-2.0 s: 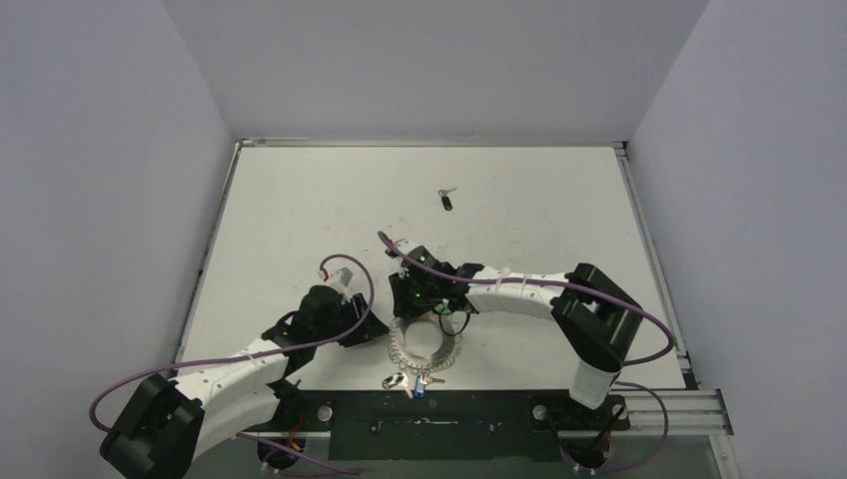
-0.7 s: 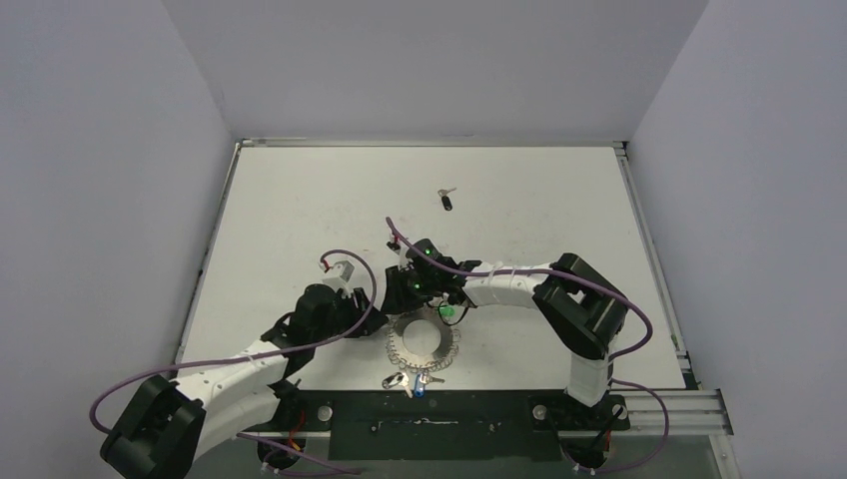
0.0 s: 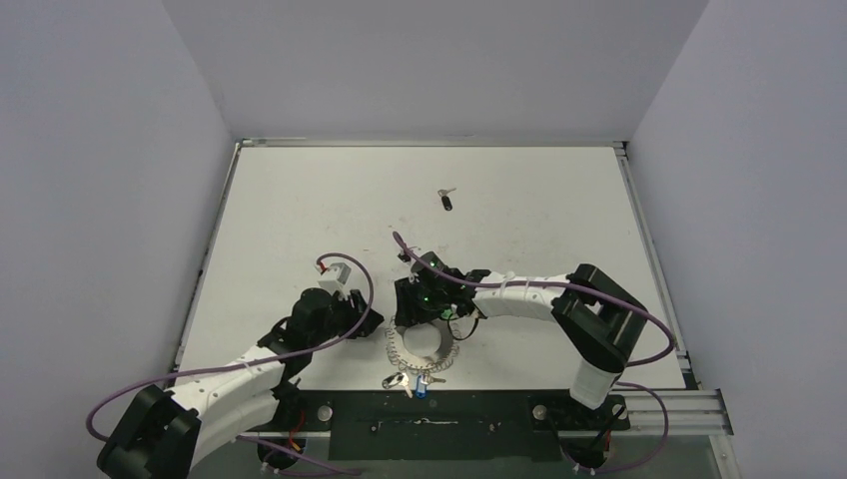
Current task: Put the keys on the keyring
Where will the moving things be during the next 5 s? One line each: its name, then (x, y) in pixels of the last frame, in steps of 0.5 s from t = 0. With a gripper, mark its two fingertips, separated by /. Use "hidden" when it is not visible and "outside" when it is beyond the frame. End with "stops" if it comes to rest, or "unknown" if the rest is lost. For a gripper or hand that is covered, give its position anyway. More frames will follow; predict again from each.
large metal keyring disc: (422, 340) (422, 340) (421, 340) (421, 340) (421, 340) (429, 341) (434, 339) (439, 341) (440, 347) stops
key with black tag: (394, 382) (394, 382) (394, 382) (394, 382) (394, 382) (395, 378) (399, 363) (403, 364) (408, 367) stops
robot's left gripper: (369, 316)/(381, 316) (373, 320)/(384, 320) (377, 317)/(388, 317) (377, 317)/(386, 317) (371, 312)/(381, 313) (370, 315)/(379, 316) (376, 305)/(387, 313) (399, 312)/(405, 331) (410, 320)/(412, 334) (419, 327)/(419, 331) (418, 328)/(418, 330)
robot's right gripper: (397, 322)/(409, 317) (393, 323)/(401, 320) (390, 325)/(399, 322) (388, 326)/(394, 323) (383, 329)/(389, 325) (395, 324)/(398, 322) (404, 312)/(406, 310) (415, 318)/(417, 316) (416, 327)/(417, 325) (416, 330)/(418, 328) (414, 326)/(423, 314)

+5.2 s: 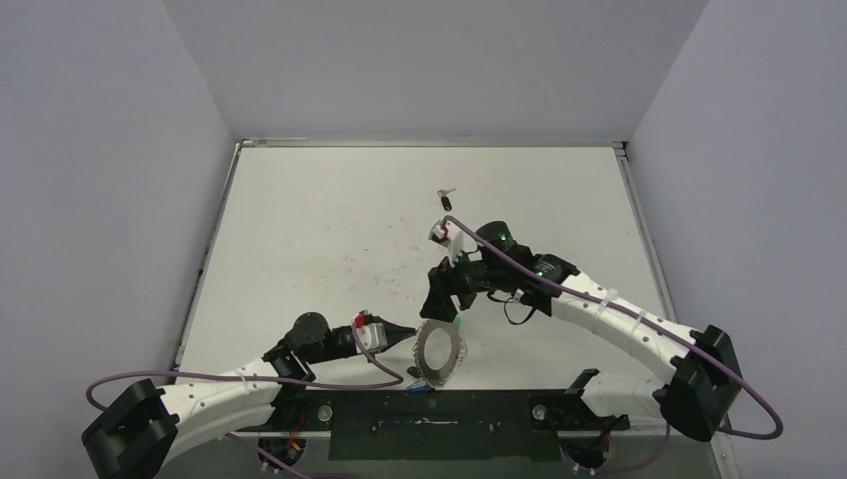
key with green tag: (457, 320) hidden hidden hidden hidden hidden hidden hidden (451, 316) (447, 315) (430, 312)
key with black tag: (413, 372) (412, 373) (412, 372) (412, 372) (412, 373) (411, 375) (406, 381) (406, 380) (406, 380) (407, 382) (411, 391)
robot's left gripper: (415, 330)/(416, 332) (411, 327)/(412, 330) (412, 328)/(412, 330) (412, 328)/(413, 331) (412, 329)/(413, 331) (412, 329)/(413, 331) (413, 330)/(413, 332) (395, 315)/(407, 331) (371, 329)/(396, 334) (391, 330)/(410, 332) (400, 336)/(410, 337)
robot's right gripper: (421, 314)/(433, 295) (433, 339)/(438, 318) (419, 346)/(420, 334) (424, 342)/(427, 328) (419, 341)/(422, 330) (417, 343)/(420, 332) (413, 332)/(414, 327) (415, 324)/(419, 315) (460, 312)/(494, 295) (455, 341)/(481, 341) (451, 335)/(458, 335)

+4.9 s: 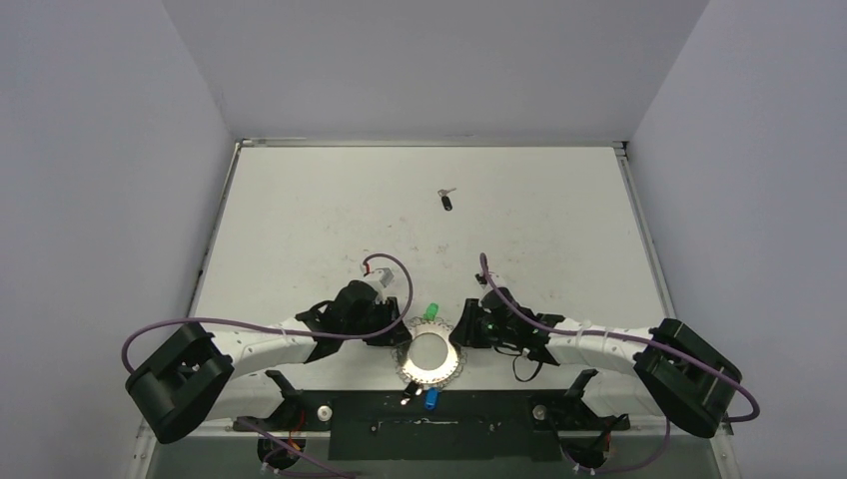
large metal keyring disc: (429, 352) (429, 352) (430, 352) (427, 351) (423, 350) (422, 352) (420, 354) (418, 357) (424, 354) (435, 342) (426, 313)
key with blue tag: (431, 397) (433, 396) (435, 396) (435, 394) (434, 392) (433, 395) (433, 397) (434, 399) (441, 396) (451, 385) (448, 345)
key with green tag: (430, 312) (428, 310) (427, 308) (422, 307) (416, 307) (412, 309) hidden hidden hidden hidden hidden
robot's left gripper: (400, 336)/(410, 336) (394, 344)/(405, 344) (380, 343)/(399, 344) (384, 344)/(400, 344) (386, 343)/(403, 344) (370, 339)/(395, 340) (385, 347)/(405, 345) (401, 342)/(403, 341) (412, 342)/(414, 342) (422, 322)/(424, 322) (401, 303)/(415, 298)
robot's right gripper: (450, 337)/(457, 337) (438, 303)/(445, 302) (438, 298)/(463, 292) (450, 328)/(463, 326) (431, 312)/(435, 311) (434, 296)/(457, 290) (431, 335)/(445, 334) (427, 334)/(432, 334) (429, 321)/(448, 318) (455, 303)/(485, 297) (454, 310)/(486, 305)

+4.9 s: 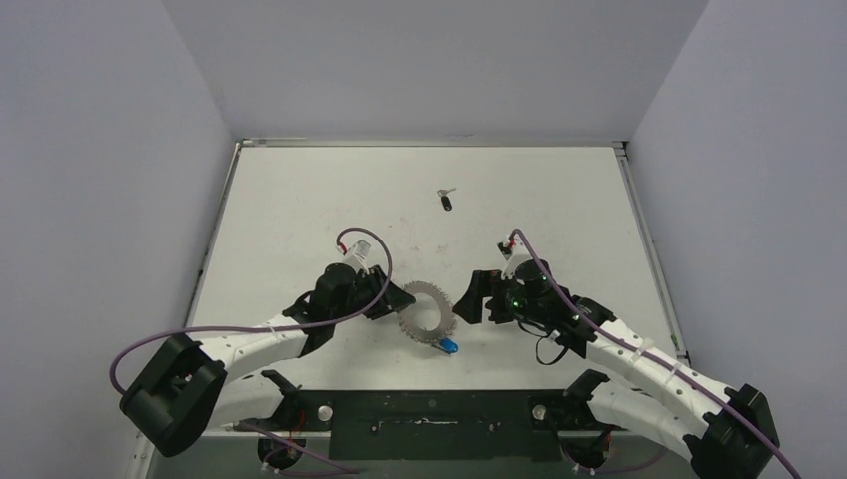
large metal keyring disc: (426, 312) (429, 318) (429, 318) (429, 318) (429, 318) (429, 318) (430, 318) (435, 320) (442, 324) stops
key with blue tag: (447, 345) (451, 344) (451, 344) (451, 344) (451, 344) (451, 344) (453, 345) (461, 346) (474, 348) stops
key with black tag: hidden (437, 356) (437, 356) (437, 356) (437, 356) (437, 356) (435, 355) (443, 352) (462, 352) (468, 363) (468, 363)
robot's left gripper: (406, 301)/(413, 298) (372, 303)/(398, 298) (374, 335)/(393, 330) (393, 338)/(402, 337) (386, 338)/(399, 336) (376, 336)/(390, 335) (389, 333)/(401, 331) (402, 328)/(413, 328) (398, 323)/(409, 325) (399, 321)/(410, 328) (394, 316)/(406, 321)
robot's right gripper: (454, 309)/(487, 304) (451, 322)/(484, 314) (437, 336)/(458, 326) (426, 340)/(435, 335) (418, 336)/(424, 332) (410, 326)/(414, 325) (412, 330)/(415, 329) (425, 336)/(428, 334) (445, 348)/(448, 346) (449, 347)/(452, 345) (428, 333)/(437, 328)

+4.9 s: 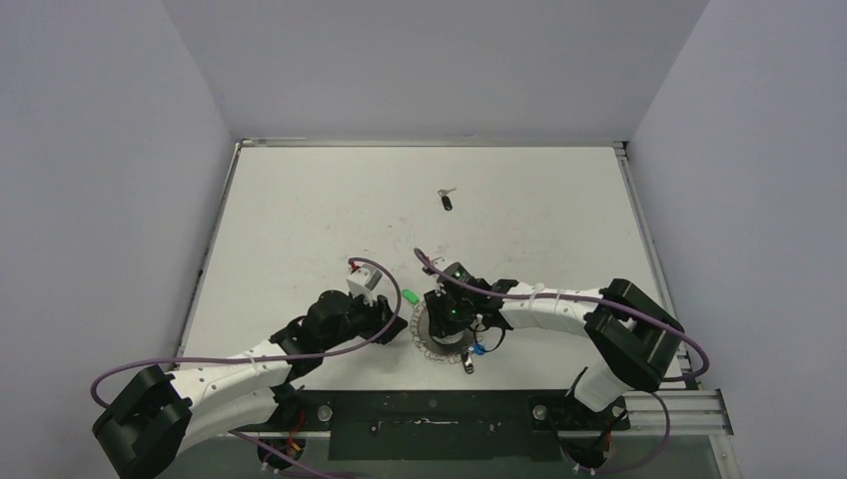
large metal keyring disc: (443, 328) (445, 338) (447, 347) (449, 349) (451, 348) (451, 347) (442, 333) stops
key with blue tag: (478, 349) (483, 351) (488, 352) (489, 352) (489, 351) (487, 351) (474, 319) hidden (470, 311) stops
key with green tag: (410, 296) (411, 310) (411, 323) (412, 325) (412, 324) (411, 324) hidden hidden (406, 345) stops
key with black tag: (467, 363) (476, 366) (484, 370) (486, 371) (487, 371) (485, 371) (486, 333) hidden hidden hidden hidden
robot's left gripper: (394, 315)/(406, 321) (392, 317)/(404, 322) (390, 325)/(402, 330) (407, 342)/(417, 350) (423, 351)/(434, 364) (413, 331)/(432, 346) (396, 329)/(418, 338) (396, 331)/(416, 337) (431, 332)/(445, 338) (448, 342)/(459, 348) (427, 335)/(437, 343)
robot's right gripper: (431, 333)/(439, 329) (423, 342)/(429, 339) (438, 363)/(443, 359) (443, 364)/(449, 360) (465, 349)/(478, 346) (477, 342)/(490, 342) (451, 297)/(461, 295) (460, 306)/(474, 301) (480, 356)/(484, 354) (476, 355)/(480, 353) (467, 350)/(475, 346)

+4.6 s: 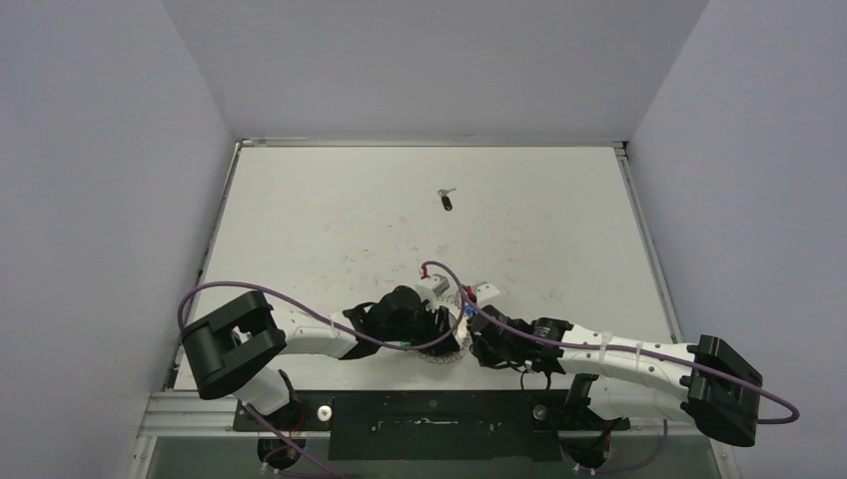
large metal keyring disc: (439, 328) (439, 328) (439, 328) (439, 328) (439, 328) (438, 326) (433, 331) (426, 340) (424, 341) (428, 334) (431, 329)
key with blue tag: (470, 311) (470, 311) (470, 311) (470, 311) (470, 311) (470, 310) hidden (451, 332) hidden hidden hidden
robot's left gripper: (448, 341)/(458, 346) (416, 339)/(427, 348) (411, 358)/(416, 374) (416, 357)/(417, 368) (424, 354)/(425, 363) (424, 352)/(425, 355) (422, 347)/(422, 350) (412, 354)/(413, 356) (412, 359)/(412, 362) (410, 345)/(411, 347) (408, 342)/(412, 345)
robot's right gripper: (474, 353)/(480, 350) (465, 350)/(474, 346) (464, 350)/(473, 345) (465, 350)/(475, 345) (467, 350)/(478, 344) (469, 349)/(480, 343) (449, 344)/(473, 329) (425, 350)/(435, 319) (422, 350)/(428, 319) (438, 316)/(460, 302) (454, 337)/(477, 331)

